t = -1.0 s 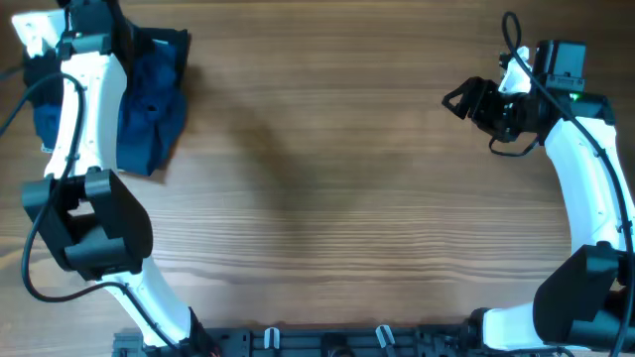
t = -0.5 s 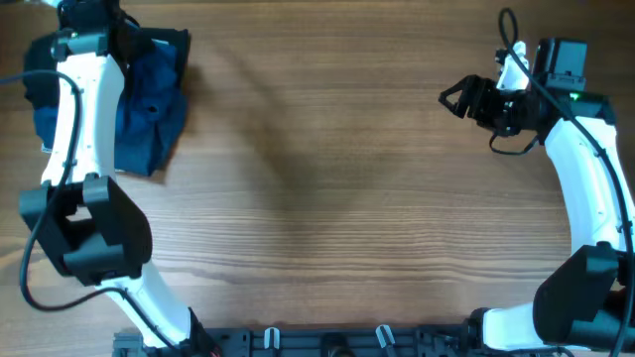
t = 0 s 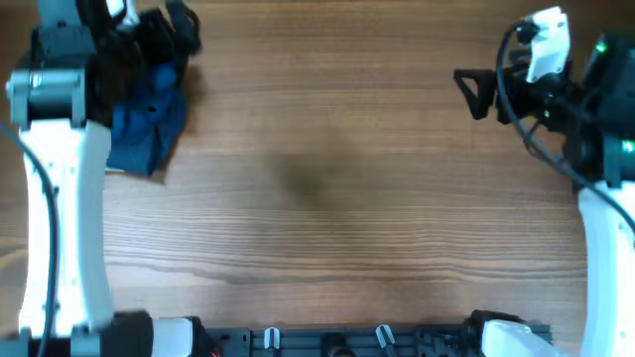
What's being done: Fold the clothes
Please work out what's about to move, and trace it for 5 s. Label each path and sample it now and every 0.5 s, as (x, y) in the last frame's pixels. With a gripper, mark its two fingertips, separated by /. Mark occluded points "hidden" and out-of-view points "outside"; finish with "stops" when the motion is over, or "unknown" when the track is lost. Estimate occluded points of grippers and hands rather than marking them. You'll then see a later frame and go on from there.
robot's left gripper: (146, 43)/(201, 28) (198, 73)/(259, 94) (201, 89)/(260, 109) (187, 53)/(250, 74) (174, 142)/(232, 158) (164, 173)/(219, 182) (171, 188)/(222, 194) stops
robot's right gripper: (459, 72)/(511, 53) (460, 71)/(513, 49) (460, 71)/(512, 50) (460, 71)/(512, 50) (460, 72)/(512, 50) (459, 72)/(512, 50) (460, 72)/(512, 50) (459, 71)/(512, 50) (459, 71)/(512, 50) (475, 56)/(537, 36) (497, 125)/(562, 125)

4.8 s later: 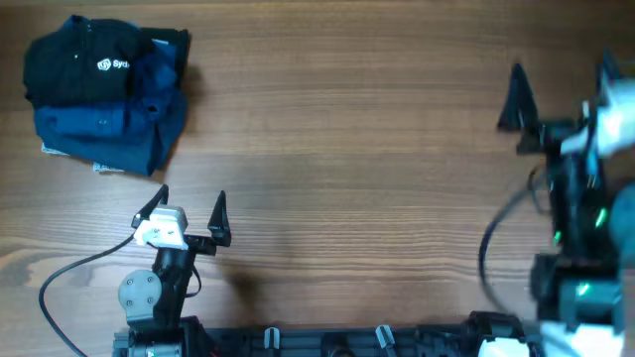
robot's right gripper: (520, 72)/(599, 67) (479, 165)/(535, 166) (466, 179)/(516, 183) stops

